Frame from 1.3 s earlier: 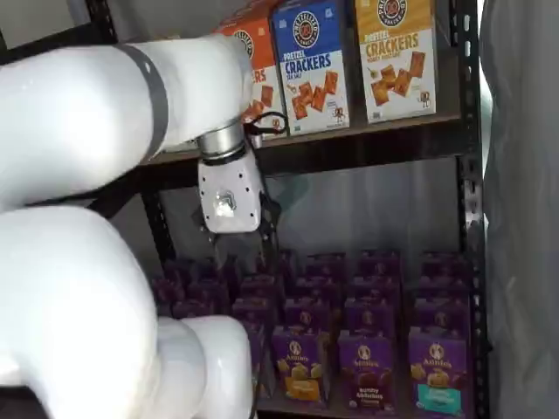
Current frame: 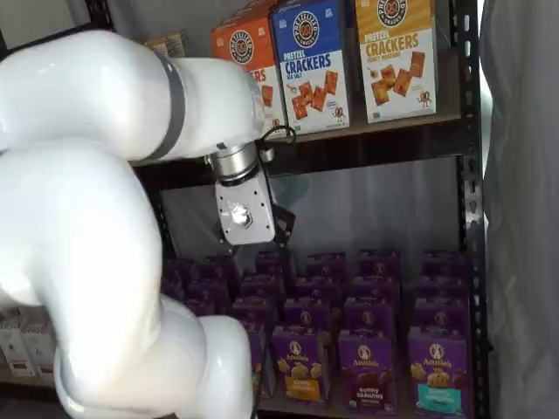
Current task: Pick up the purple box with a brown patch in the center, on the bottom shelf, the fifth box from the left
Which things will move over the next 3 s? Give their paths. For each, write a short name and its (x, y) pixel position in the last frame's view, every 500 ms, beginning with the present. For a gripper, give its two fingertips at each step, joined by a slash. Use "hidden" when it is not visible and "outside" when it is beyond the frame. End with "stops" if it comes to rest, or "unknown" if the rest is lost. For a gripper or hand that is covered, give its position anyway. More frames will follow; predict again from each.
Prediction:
gripper: (245, 267)/(285, 264) (264, 291)/(303, 287) (278, 314)/(315, 312) (289, 335)/(326, 334) (299, 346)/(335, 345) (306, 353)/(341, 352) (308, 358)/(342, 358)

